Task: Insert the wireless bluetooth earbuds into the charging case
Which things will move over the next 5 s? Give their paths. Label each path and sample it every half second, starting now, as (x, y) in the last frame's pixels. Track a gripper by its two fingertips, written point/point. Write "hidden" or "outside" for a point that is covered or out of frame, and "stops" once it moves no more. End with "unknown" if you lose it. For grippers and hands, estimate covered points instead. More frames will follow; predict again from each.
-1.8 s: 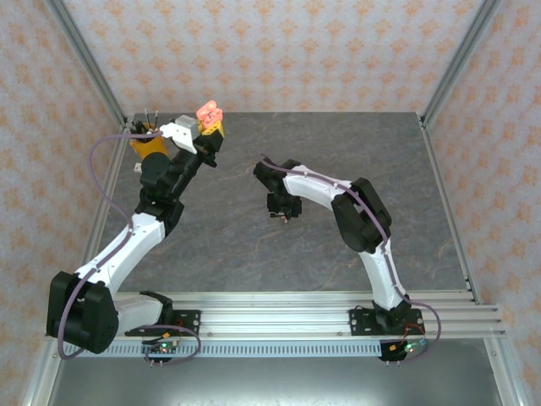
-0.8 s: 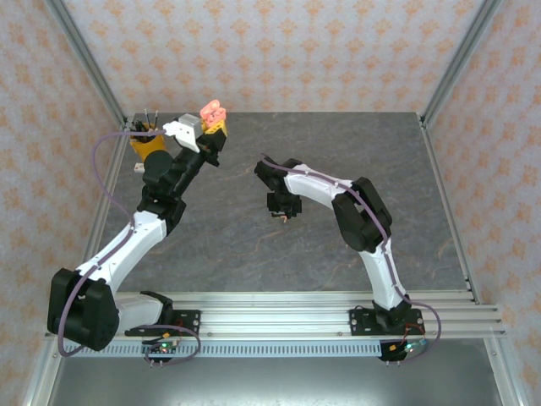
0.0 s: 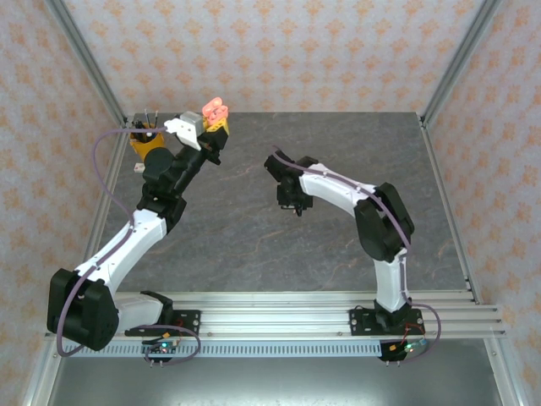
pink charging case: (216, 111) (236, 119) (254, 124) (269, 124) (283, 124) (292, 123) stops
robot's left gripper: (218, 117)/(224, 119) (231, 120)/(237, 123) (262, 131)/(266, 135) (282, 134)/(286, 139) (291, 130)/(295, 135) (293, 127)/(298, 132) stops
robot's right gripper: (291, 205)/(298, 205) (302, 166)/(310, 167) (321, 118)/(330, 120) (313, 106)/(322, 107) (319, 102)/(328, 103) (307, 107)/(315, 108) (302, 110)/(309, 110) (299, 112)/(305, 112) (298, 113)/(304, 112) (294, 117)/(300, 115) (293, 118)/(301, 116)

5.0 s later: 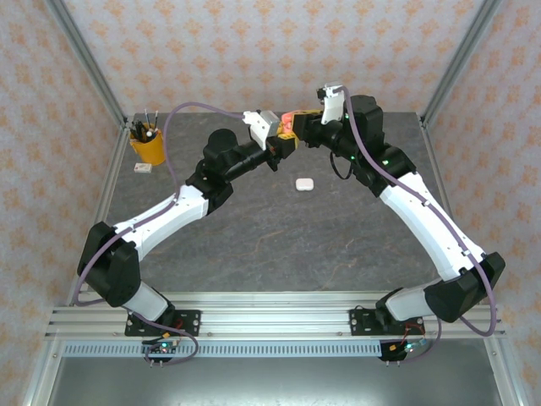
robot's right gripper: (293, 118)/(301, 116) (295, 118)/(306, 116) (295, 117)/(310, 115) (300, 114)/(314, 114) (299, 113)/(313, 115) (297, 110)/(311, 112) (306, 101)/(317, 105) (302, 104)/(312, 108) (306, 107)/(316, 111) (308, 111)/(318, 117) (304, 113)/(313, 118)

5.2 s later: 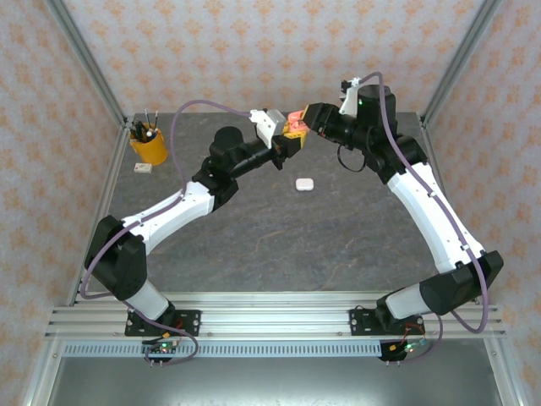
pink charging case: (299, 122) (299, 121) (300, 121) (301, 127) (303, 135) stops
pink earbud: (303, 124) (304, 123) (306, 123) (308, 129) (309, 138) (308, 138) (308, 137) (308, 138) hidden hidden hidden
robot's left gripper: (300, 127)/(304, 132) (301, 127)/(305, 131) (301, 126)/(305, 131) (301, 130)/(305, 135) (302, 140)/(306, 145) stops
robot's right gripper: (304, 114)/(312, 118) (307, 113)/(311, 116) (314, 113)/(318, 115) (320, 113)/(324, 114) (322, 115)/(326, 115) (319, 122)/(322, 121) (317, 126)/(320, 125) (313, 129)/(316, 128) (310, 128)/(312, 127) (307, 131)/(310, 129) (303, 131)/(313, 126)

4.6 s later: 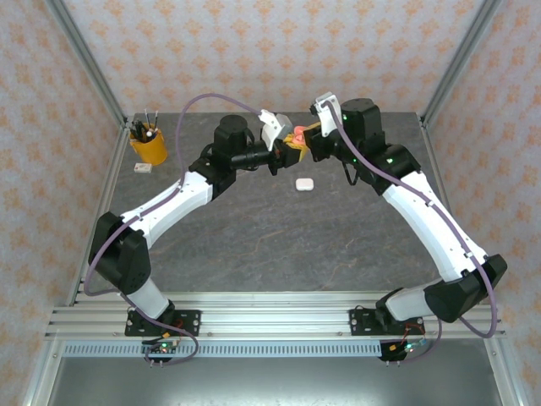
robot's right gripper: (307, 131)/(309, 130) (302, 127)/(313, 122) (320, 83)/(336, 84) (322, 113)/(323, 113) (312, 126)/(312, 126) stops

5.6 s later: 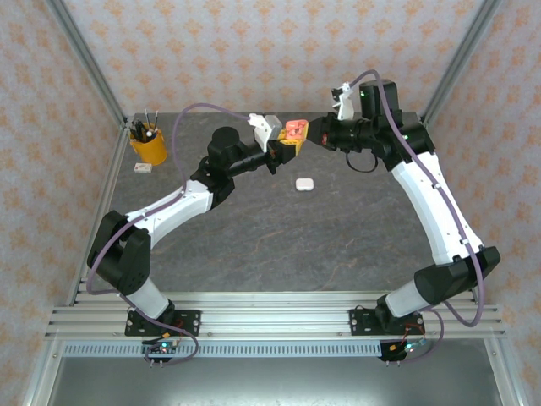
pink charging case: (297, 131) (297, 131) (297, 131) (297, 131) (297, 131) (297, 131) (299, 132) (299, 133) (301, 131) (305, 140) (298, 150)
robot's left gripper: (297, 136)/(301, 140) (297, 136)/(301, 140) (297, 136)/(301, 140) (297, 136)/(301, 141) (298, 136)/(301, 140) (298, 136)/(301, 140) (299, 138)/(302, 142) (299, 138)/(302, 143) (301, 136)/(304, 140) (304, 140)/(307, 145) (296, 154)/(300, 155)
robot's right gripper: (304, 134)/(304, 134) (301, 134)/(302, 134) (310, 132)/(310, 132) (316, 128)/(316, 128) (309, 122)/(309, 122) (306, 121)/(306, 121) (306, 127)/(306, 127) (316, 117)/(316, 117) (300, 109)/(300, 109) (306, 126)/(306, 126) (341, 151)/(341, 151)

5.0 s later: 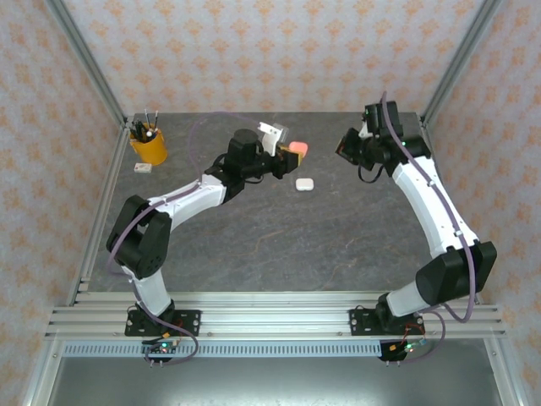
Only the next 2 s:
pink charging case: (298, 150) (282, 184) (275, 195) stops
robot's left gripper: (296, 153)/(300, 155) (281, 188)/(286, 187) (269, 199)/(282, 196) (217, 169)/(245, 164) (168, 187)/(200, 189)
robot's right gripper: (341, 150)/(341, 150) (348, 175)/(348, 175) (348, 173)/(355, 178) (354, 163)/(383, 180) (383, 190)/(413, 201)

